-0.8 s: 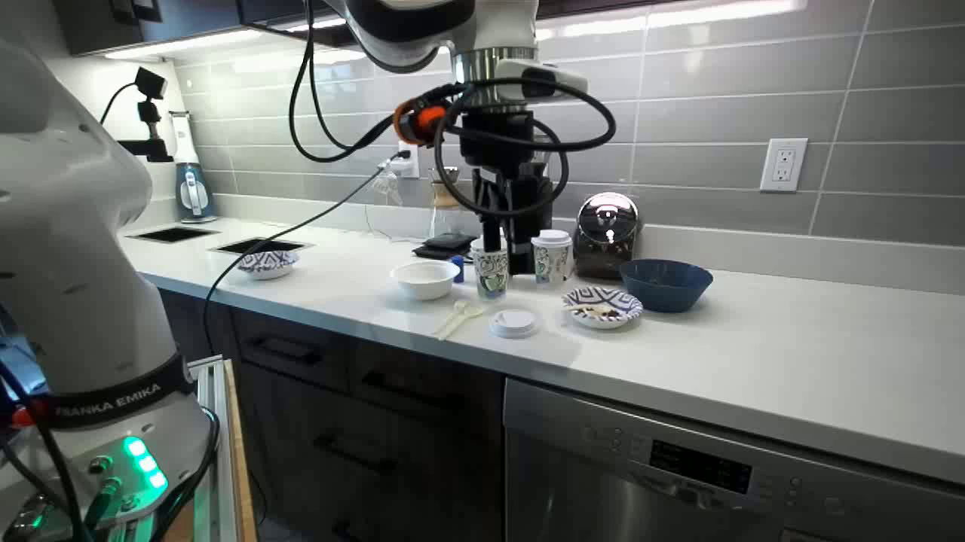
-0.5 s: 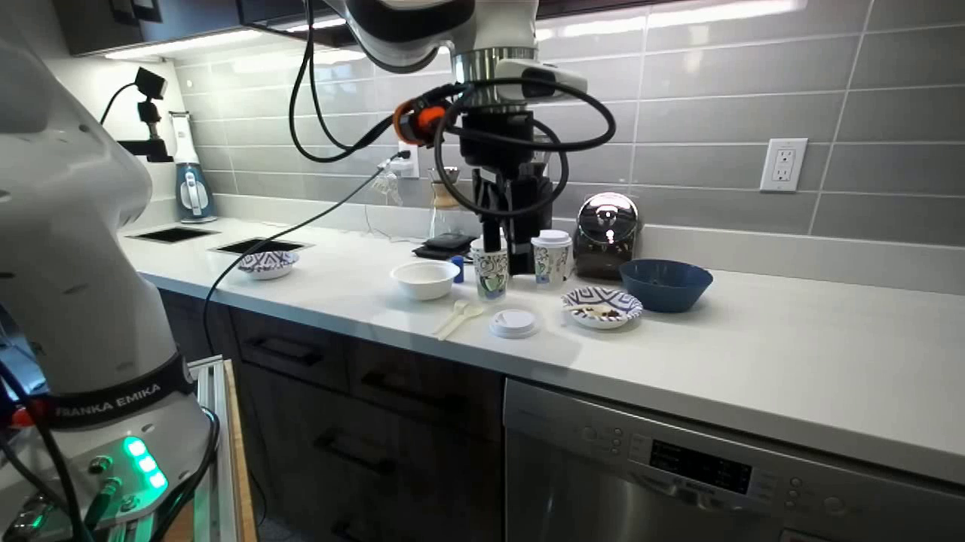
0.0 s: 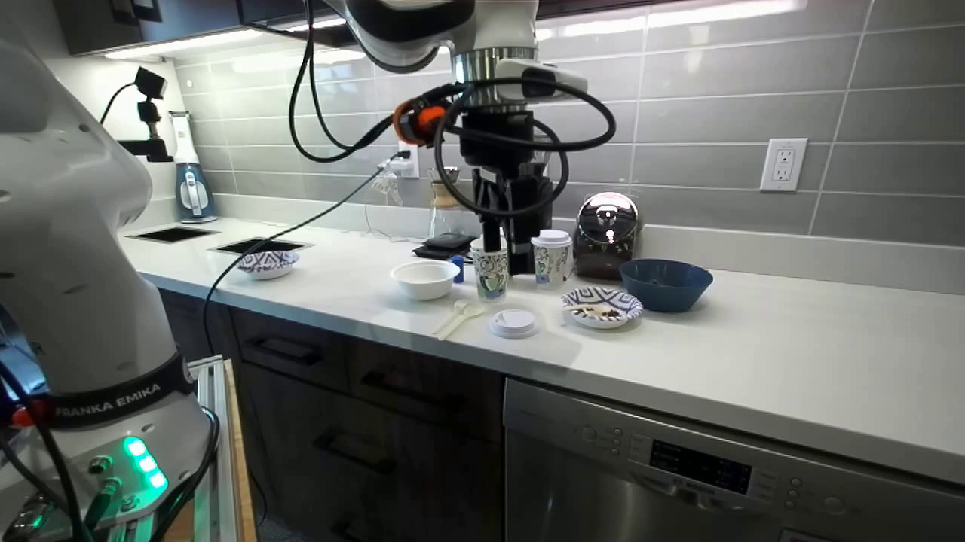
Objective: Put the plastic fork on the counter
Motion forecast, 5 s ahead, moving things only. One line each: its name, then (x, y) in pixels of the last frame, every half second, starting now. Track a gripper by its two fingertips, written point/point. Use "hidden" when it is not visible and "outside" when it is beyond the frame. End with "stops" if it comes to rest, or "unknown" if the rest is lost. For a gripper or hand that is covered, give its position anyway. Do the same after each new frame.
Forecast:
pale plastic fork: (591, 307) (591, 307) (591, 307) (591, 307) (591, 307) (591, 307) (591, 307) (591, 302) (570, 273) (512, 282) (476, 299)
gripper: (516, 273)/(493, 252) (518, 280)/(502, 254) (545, 284)/(525, 261) (577, 274)/(544, 262) (594, 284)/(556, 277) (594, 299)/(570, 295) (594, 308)/(576, 305) (592, 303)/(586, 302) (569, 273)/(564, 272) (511, 283)/(506, 280) (478, 300)/(473, 297)

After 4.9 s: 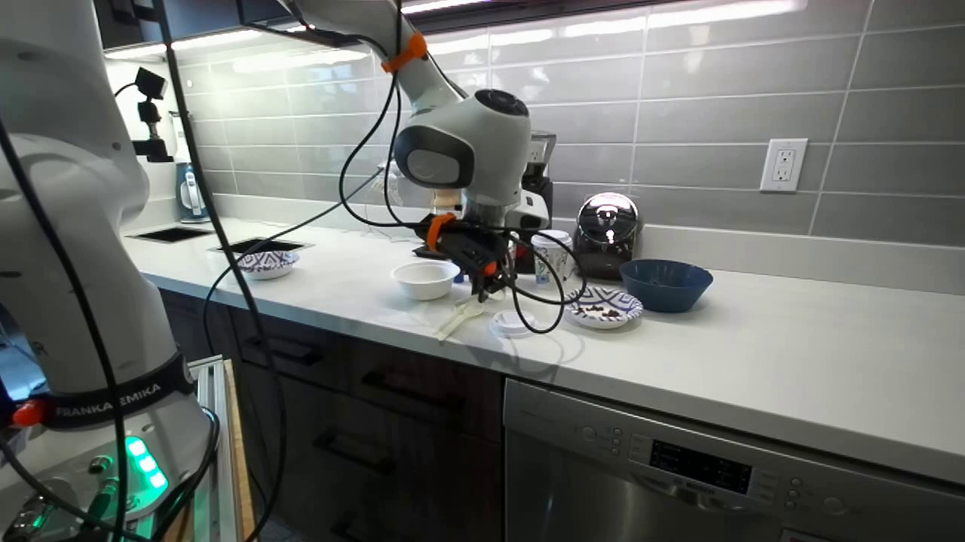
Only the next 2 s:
pale plastic fork: (478, 298) (460, 307) (456, 305) (451, 312) (446, 322)
gripper: (481, 298)/(477, 295) (461, 309)/(456, 305) (456, 304)/(451, 300) (464, 306)/(451, 297) (483, 303)/(451, 283)

